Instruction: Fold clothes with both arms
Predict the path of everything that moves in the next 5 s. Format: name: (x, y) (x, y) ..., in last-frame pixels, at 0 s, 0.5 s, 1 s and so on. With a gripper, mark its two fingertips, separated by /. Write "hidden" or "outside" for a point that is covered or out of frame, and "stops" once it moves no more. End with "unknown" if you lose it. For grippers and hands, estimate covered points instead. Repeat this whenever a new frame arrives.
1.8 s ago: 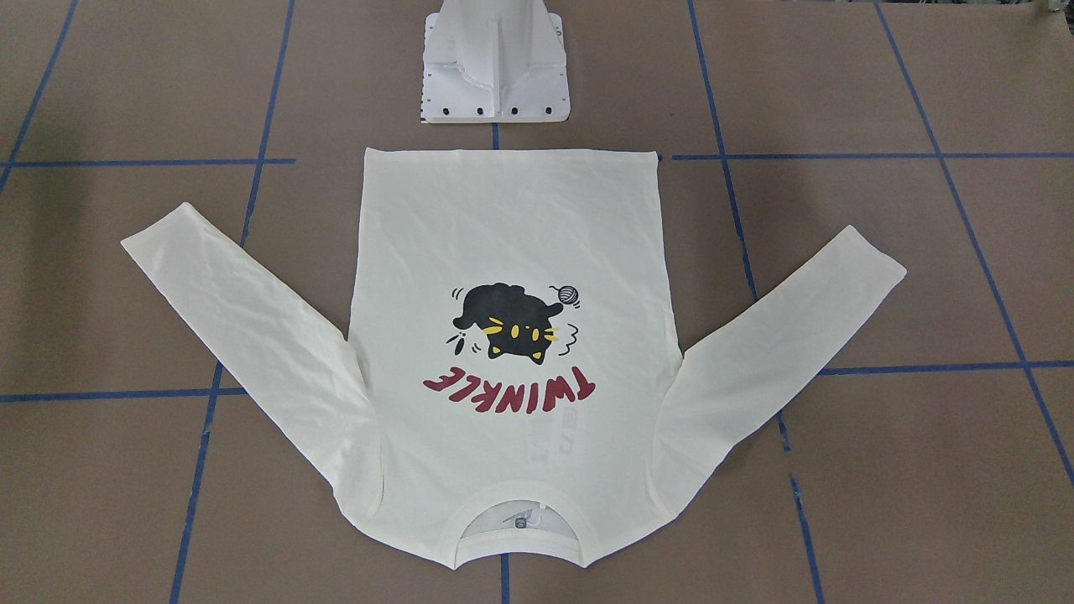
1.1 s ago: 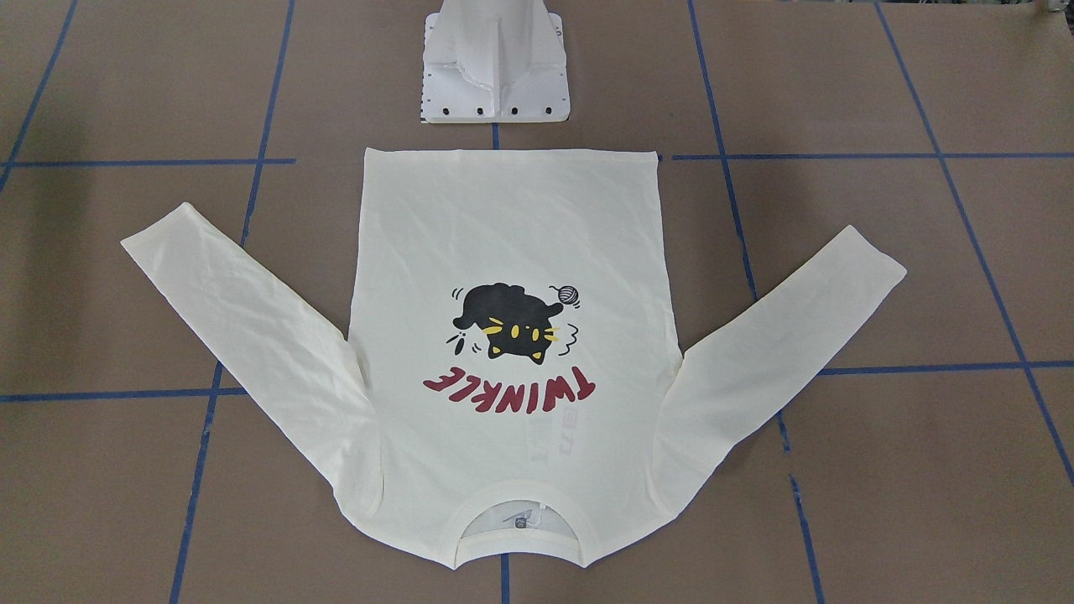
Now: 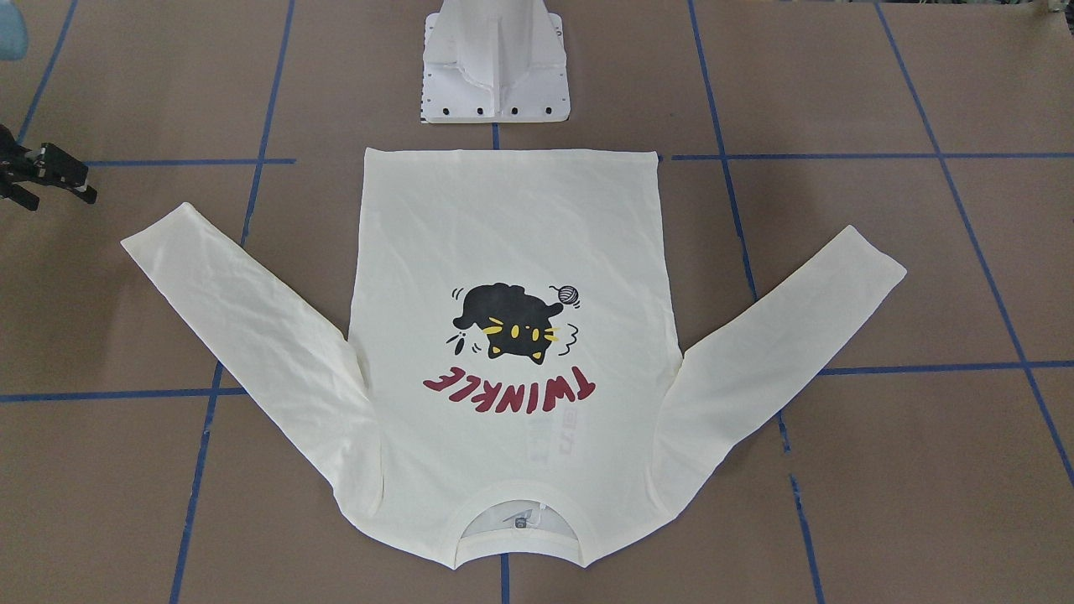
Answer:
cream long-sleeve cat shirt: (513, 352) (513, 352) (513, 352) (514, 352) (515, 352) (518, 353) (527, 354) (536, 355) (543, 356) stops
robot's left gripper: outside outside outside outside outside outside outside outside/(1070, 227) outside/(1068, 224) outside/(1068, 224) (1065, 257)/(1005, 235)
robot's right gripper: (91, 199)/(36, 206) (128, 230)/(78, 232) (138, 237)/(93, 238) (140, 237)/(113, 237) (144, 248)/(144, 248) (197, 241)/(196, 241) (359, 260)/(358, 260) (557, 328)/(556, 327) (665, 323)/(664, 323) (680, 325)/(679, 325) (703, 316)/(674, 315)

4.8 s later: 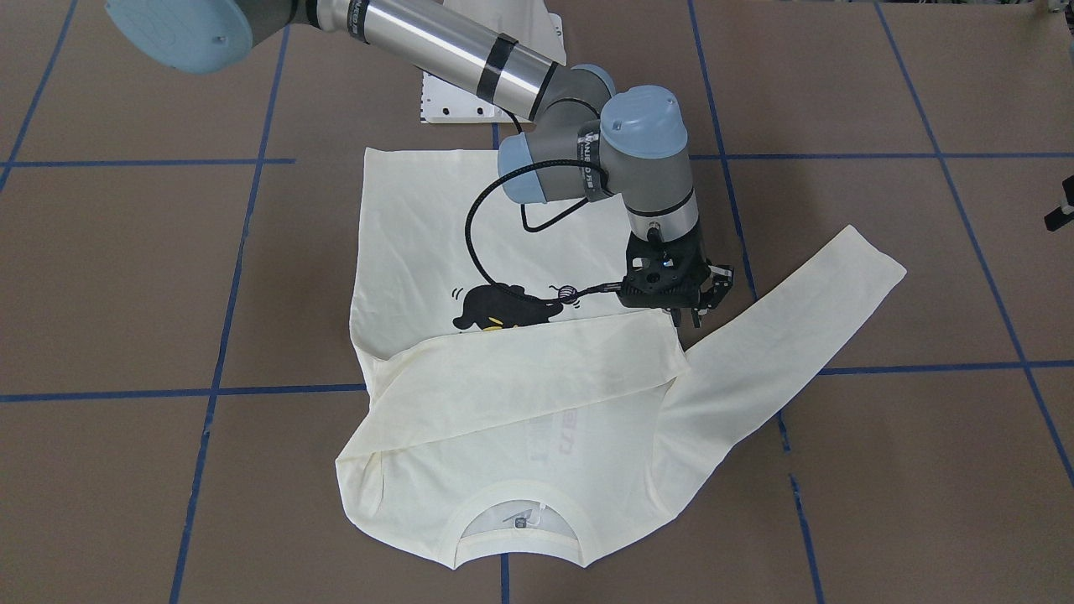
cream long-sleeve cat shirt: (545, 356) (545, 356) (545, 356) (545, 356) (545, 356) (545, 356) (545, 356) (544, 356) (537, 357) (526, 358) (521, 359)
robot's left gripper: outside/(1050, 227) (993, 260)/(939, 247) (946, 270)/(899, 262) (923, 269)/(886, 264) (911, 268)/(881, 264) (909, 269)/(884, 265) (907, 273)/(890, 271) (876, 266)/(875, 266) (788, 248)/(787, 248) (610, 292)/(609, 292) (417, 331)/(416, 331)
robot's right gripper: (694, 324)/(681, 324) (652, 307)/(595, 303) (452, 315)/(396, 304) (358, 306)/(305, 297) (353, 305)/(300, 296) (354, 304)/(300, 295) (353, 301)/(299, 292) (342, 294)/(288, 286) (290, 287)/(238, 278) (195, 279)/(143, 272) (169, 259)/(117, 255)

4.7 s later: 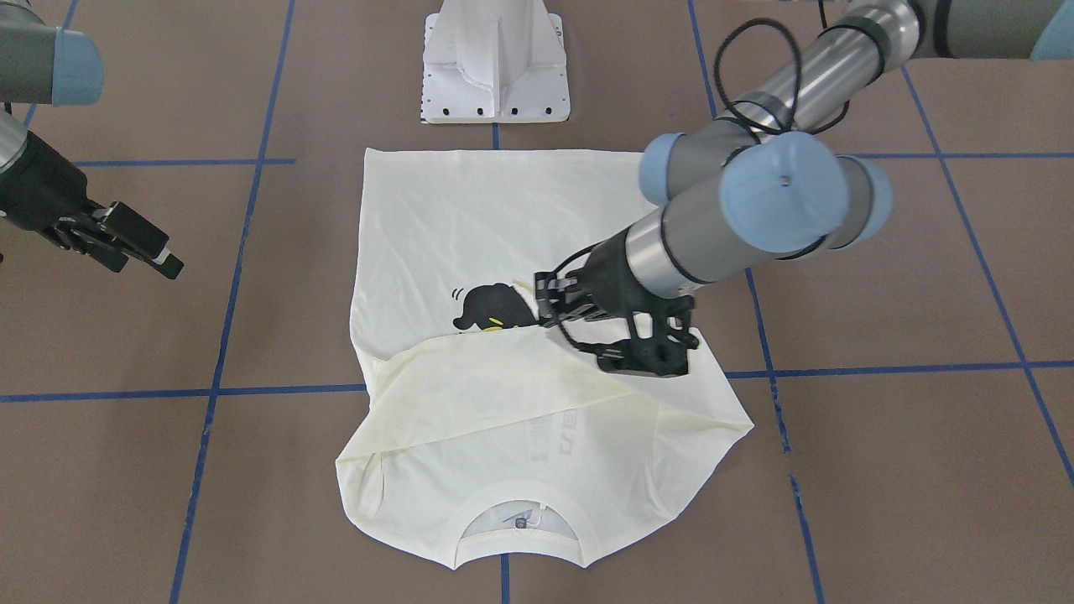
robot's left gripper: (538, 320)/(537, 320) (390, 329)/(389, 329) (368, 328)/(362, 326) (398, 283)/(353, 272) (536, 236)/(496, 225) (599, 222)/(560, 212) (603, 222)/(561, 211) (603, 222)/(561, 211) (602, 221)/(560, 210) (612, 204)/(575, 204) (667, 168)/(636, 174)
robot's right gripper: (178, 273)/(127, 267) (168, 257)/(116, 252) (168, 256)/(117, 251) (210, 255)/(159, 249) (349, 207)/(304, 196) (398, 156)/(361, 143) (394, 154)/(362, 140) (383, 158)/(361, 148) (372, 154)/(370, 153) (375, 147)/(375, 147) (376, 143)/(376, 143)

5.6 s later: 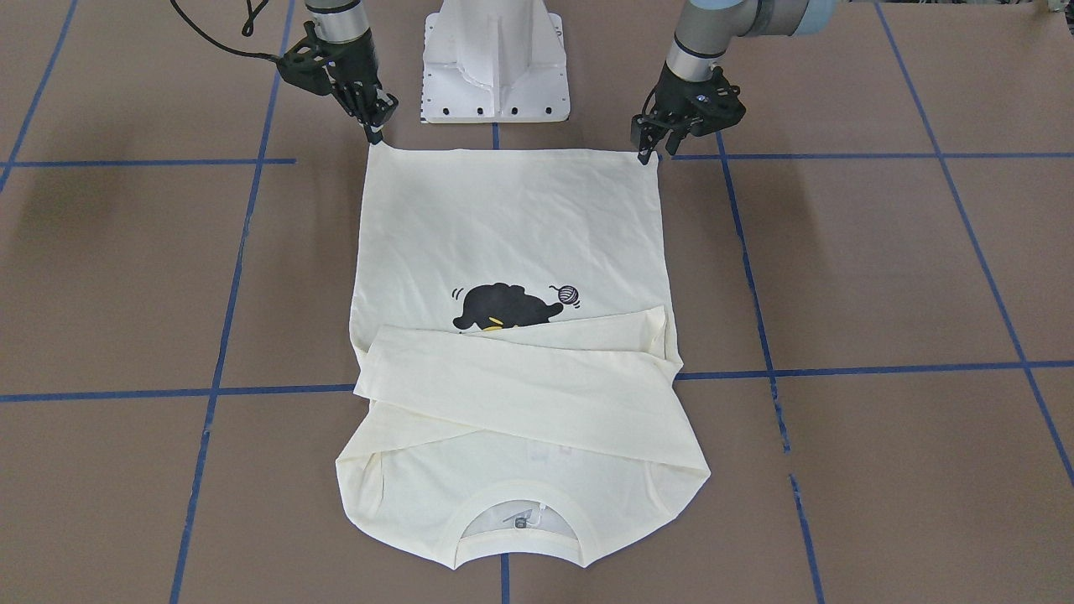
cream long-sleeve cat shirt: (519, 357) (518, 356) (517, 355) (514, 337) (509, 309) (510, 336) (512, 359) (515, 372) (517, 381) stops
robot's left gripper: (667, 155)/(642, 164) (658, 155)/(645, 159) (649, 151)/(648, 152) (631, 115)/(631, 115) (618, 72)/(618, 72) (638, 137)/(638, 137) (675, 255)/(675, 255) (717, 340)/(717, 340) (716, 385)/(716, 385) (708, 401)/(704, 402) (726, 364)/(701, 368)
robot's right gripper: (376, 143)/(376, 143) (376, 143)/(376, 143) (376, 143)/(376, 143) (361, 119)/(361, 119) (350, 107)/(350, 106) (336, 178)/(336, 178) (323, 312)/(322, 311) (324, 409)/(324, 409) (333, 443)/(333, 442) (339, 444)/(335, 441) (357, 384)/(327, 368)

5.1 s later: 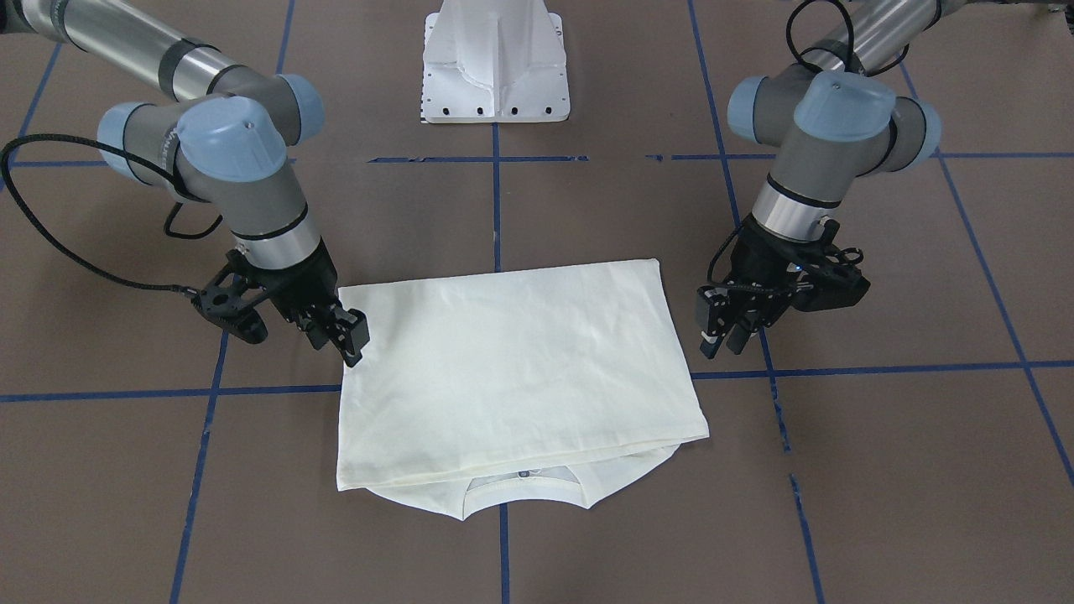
cream long-sleeve cat shirt: (517, 383) (517, 383) (517, 383) (517, 383) (511, 376) (476, 337) (444, 296) (417, 252) (399, 221) stops
robot's left gripper: (730, 353)/(705, 357) (737, 327)/(711, 330) (736, 327)/(709, 329) (736, 328)/(709, 330) (734, 327)/(708, 329) (731, 326)/(704, 328) (714, 313)/(686, 314) (644, 261)/(616, 260) (594, 219)/(568, 224) (576, 215)/(552, 225) (579, 228)/(558, 237)
robot's right gripper: (355, 364)/(324, 348) (357, 297)/(325, 278) (354, 298)/(325, 277) (357, 303)/(328, 282) (358, 300)/(348, 292) (349, 277)/(349, 277) (335, 133)/(335, 133) (358, 54)/(346, 50) (363, 85)/(322, 71) (348, 130)/(308, 113) (357, 151)/(319, 133)

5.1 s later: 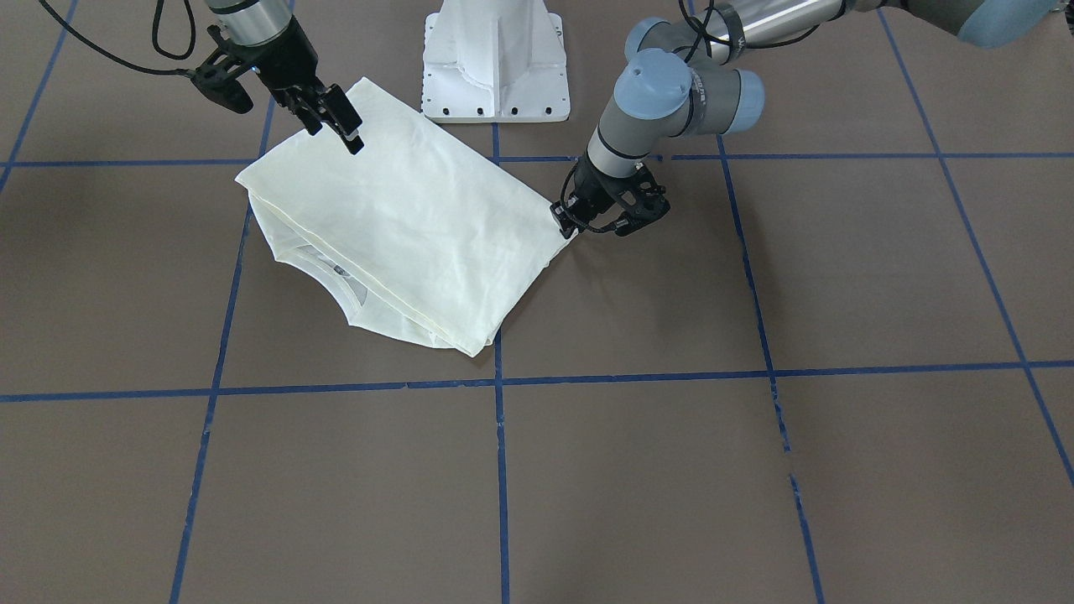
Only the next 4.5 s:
cream long-sleeve cat shirt: (399, 221) (413, 231) (471, 296) (496, 329) (512, 351) (513, 354) (513, 354) (513, 354) (513, 354) (505, 343)
robot's left gripper: (579, 229)/(561, 237) (588, 252)/(587, 253) (616, 374)/(615, 374) (615, 469)/(611, 472) (631, 370)/(608, 379) (635, 355)/(612, 363) (634, 353)/(610, 362) (632, 351)/(609, 359) (630, 335)/(607, 343) (613, 236)/(594, 242)
robot's right gripper: (357, 151)/(319, 134) (358, 154)/(320, 136) (357, 155)/(319, 137) (366, 162)/(328, 144) (415, 195)/(377, 175) (445, 221)/(412, 199) (446, 226)/(415, 206) (438, 221)/(427, 213) (434, 212)/(432, 211) (419, 199)/(418, 198)

